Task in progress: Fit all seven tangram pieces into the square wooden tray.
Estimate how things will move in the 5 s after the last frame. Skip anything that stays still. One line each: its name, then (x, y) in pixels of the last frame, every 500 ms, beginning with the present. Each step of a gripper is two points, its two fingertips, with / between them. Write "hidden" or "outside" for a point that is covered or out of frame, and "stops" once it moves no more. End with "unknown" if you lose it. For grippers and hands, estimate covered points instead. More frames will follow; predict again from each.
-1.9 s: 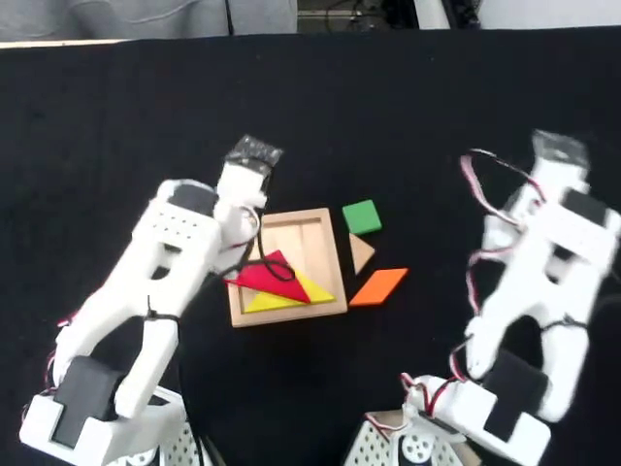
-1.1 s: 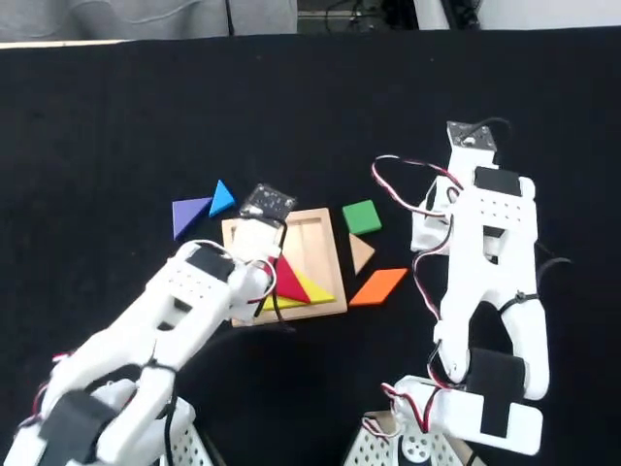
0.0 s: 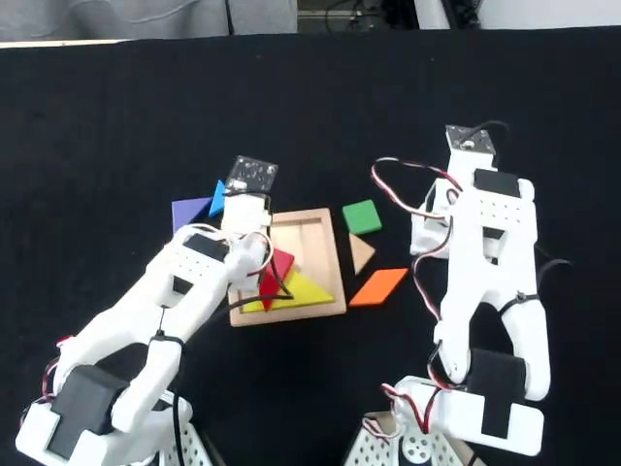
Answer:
red large triangle: (267, 267) (267, 267) (267, 267) (267, 267) (267, 267) (267, 267) (266, 266) (262, 265) (256, 266) stops
left gripper: (244, 267)/(249, 268) (240, 265)/(246, 266) (273, 300)/(278, 302) (267, 293)/(273, 295) (261, 287)/(267, 289) (272, 294)/(278, 296) (269, 294)/(275, 296) (264, 293)/(269, 295) (268, 298)/(274, 300) (260, 289)/(266, 290) (241, 285)/(249, 286)

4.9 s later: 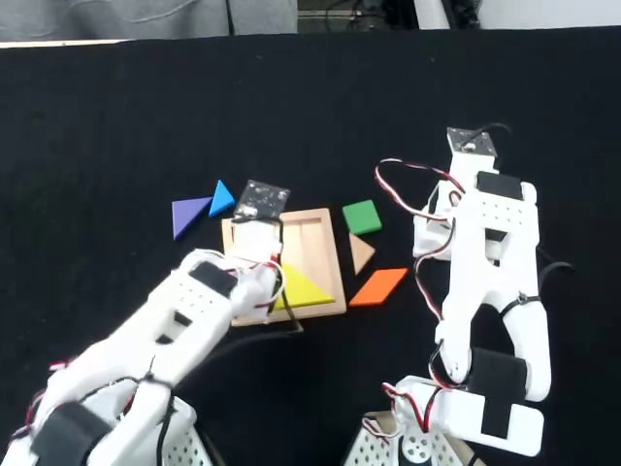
orange parallelogram: (378, 287) (378, 287) (378, 287) (379, 286) (380, 284) (382, 281) (381, 278) (380, 273) (366, 254) (322, 260) (313, 262)
tan small triangle: (360, 253) hidden hidden hidden hidden (360, 253) (356, 256) (349, 260) (346, 261) hidden hidden
left gripper: (250, 285)/(256, 287) (202, 285)/(219, 280) (154, 284)/(181, 273) (135, 283)/(166, 270) stops
right gripper: (449, 238)/(441, 238) (417, 250)/(406, 255) (385, 261)/(371, 273) (377, 267)/(360, 281) (384, 269)/(364, 283) (391, 270)/(368, 285) (393, 268)/(370, 284) (390, 264)/(370, 279) (377, 246)/(358, 259) (334, 252)/(312, 266) (326, 256)/(302, 271)

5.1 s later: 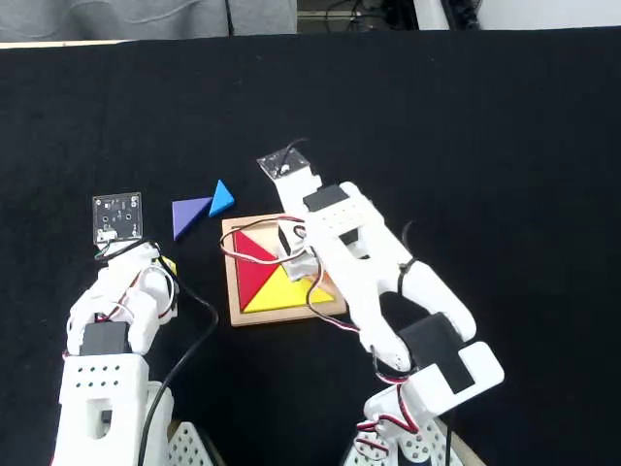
orange parallelogram: (313, 262) (312, 259) (311, 261) (310, 262) (315, 266) (321, 270) (326, 274) stops
left gripper: (136, 285)/(167, 272) (136, 285)/(167, 272) (136, 285)/(167, 272) (136, 285)/(167, 272) (136, 285)/(167, 272) (136, 285)/(167, 272) (136, 285)/(167, 272) (131, 277)/(165, 261) (135, 245)/(170, 230) (161, 206)/(191, 206) (175, 207)/(204, 227)
right gripper: (326, 256)/(302, 272) (333, 231)/(310, 242) (315, 228)/(298, 237) (297, 225)/(286, 232) (312, 227)/(302, 233) (327, 229)/(318, 234) (342, 231)/(334, 235) (356, 233)/(348, 236) (355, 238)/(347, 241) stops

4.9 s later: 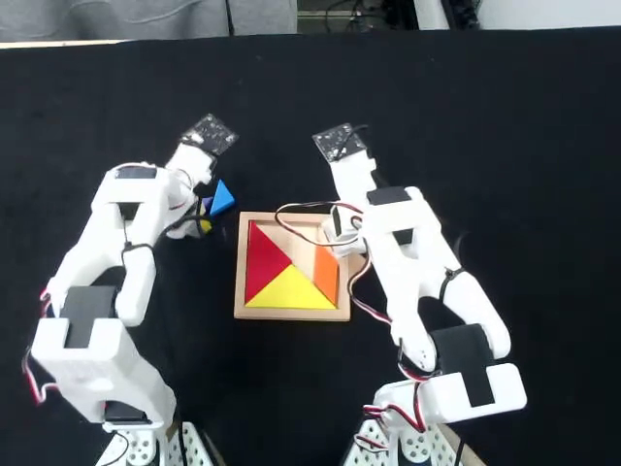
purple medium triangle: (187, 214) (187, 214) (187, 214) (184, 207) (180, 195) (175, 183) (294, 219) (331, 236) (324, 232) stops
left gripper: (175, 208)/(204, 228) (176, 203)/(203, 222) (176, 203)/(199, 224) (173, 196)/(193, 218) (168, 185)/(186, 206) (163, 174)/(180, 195) (282, 206)/(278, 228) (323, 222)/(315, 245) (293, 204)/(291, 227) (234, 165)/(245, 185) (173, 153)/(195, 167)
right gripper: (354, 242)/(346, 245) (354, 242)/(346, 245) (354, 243)/(346, 246) (355, 243)/(347, 246) (357, 243)/(349, 246) (358, 243)/(350, 246) (457, 221)/(449, 219) (493, 223)/(486, 219) (484, 221)/(477, 218) (463, 216)/(455, 213) (432, 216)/(424, 215)

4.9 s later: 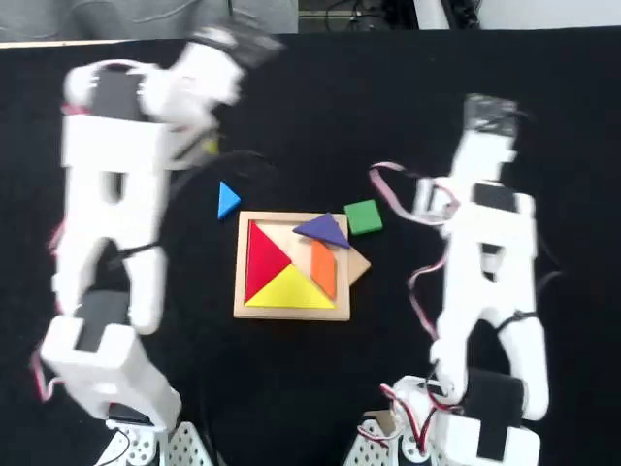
red large triangle: (263, 261) (263, 261) (263, 261) (263, 261) (263, 261) (263, 261) (263, 261) (268, 258) (271, 256) (270, 272) (269, 298)
yellow large triangle: (291, 292) (291, 292) (291, 292) (291, 292) (291, 292) (291, 292) (291, 292) (295, 290) (296, 289) (300, 299) (307, 316)
square wooden tray: (293, 266) (293, 266) (293, 266) (293, 266) (293, 266) (293, 266) (293, 266) (298, 265) (300, 264) (299, 275) (298, 294)
orange parallelogram: (323, 269) (323, 269) (323, 269) (323, 268) (322, 269) (321, 271) (321, 271) (331, 275) (335, 277) (335, 281) (335, 289)
purple medium triangle: (324, 230) (322, 230) (319, 229) (318, 229) (318, 234) (320, 240) hidden (334, 237) (334, 237) (327, 243) (315, 252)
left gripper: (186, 134)/(209, 151) (118, 228)/(138, 230) (126, 263)/(137, 262) (133, 268)/(141, 267) stops
right gripper: (445, 212)/(438, 210) (377, 234)/(369, 236) (354, 237)/(347, 240) (337, 220)/(329, 223) (329, 211)/(321, 214) (329, 228)/(321, 231) (313, 251)/(307, 255) (327, 238)/(320, 241) (351, 224)/(344, 227) (363, 217)/(356, 220) (362, 215)/(355, 218)

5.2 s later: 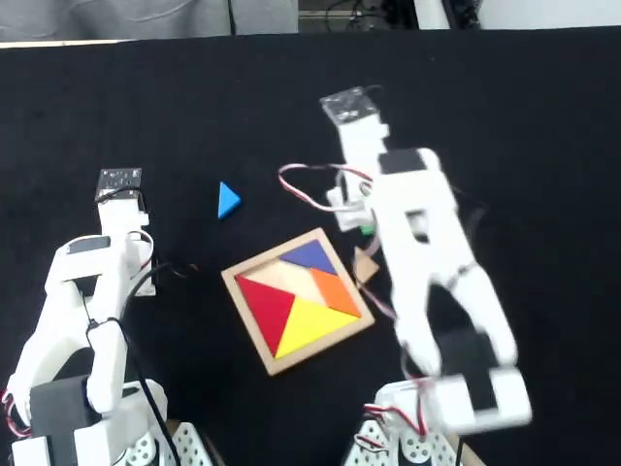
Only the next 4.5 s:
red large triangle: (269, 309) (269, 309) (269, 309) (269, 309) (267, 308) (265, 308) (259, 300) (251, 288) (245, 281) (245, 281)
yellow large triangle: (310, 323) (310, 323) (310, 323) (310, 323) (307, 323) (305, 323) (296, 321) (281, 317) (272, 315) (272, 315)
square wooden tray: (298, 301) (298, 301) (298, 301) (298, 301) (296, 301) (295, 300) (288, 297) (279, 291) (274, 287) (274, 287)
orange parallelogram: (335, 292) (335, 292) (335, 292) (335, 292) (334, 292) (332, 292) (326, 295) (316, 299) (310, 301) (310, 301)
left gripper: (135, 268)/(142, 267) (155, 276)/(162, 276) (148, 287)/(155, 289) (113, 296)/(119, 296) (94, 301)/(100, 300) (75, 307)/(81, 303) (67, 309)/(73, 305) (68, 309)/(74, 306) (71, 309)/(77, 305) (76, 307)/(82, 303)
right gripper: (362, 215)/(354, 217) (382, 258)/(375, 260) (360, 249)/(352, 251) (314, 247)/(308, 252) (295, 248)/(290, 254) (276, 249)/(273, 256) (289, 240)/(285, 246) (322, 223)/(316, 229) (351, 225)/(344, 229) (376, 254)/(368, 256)

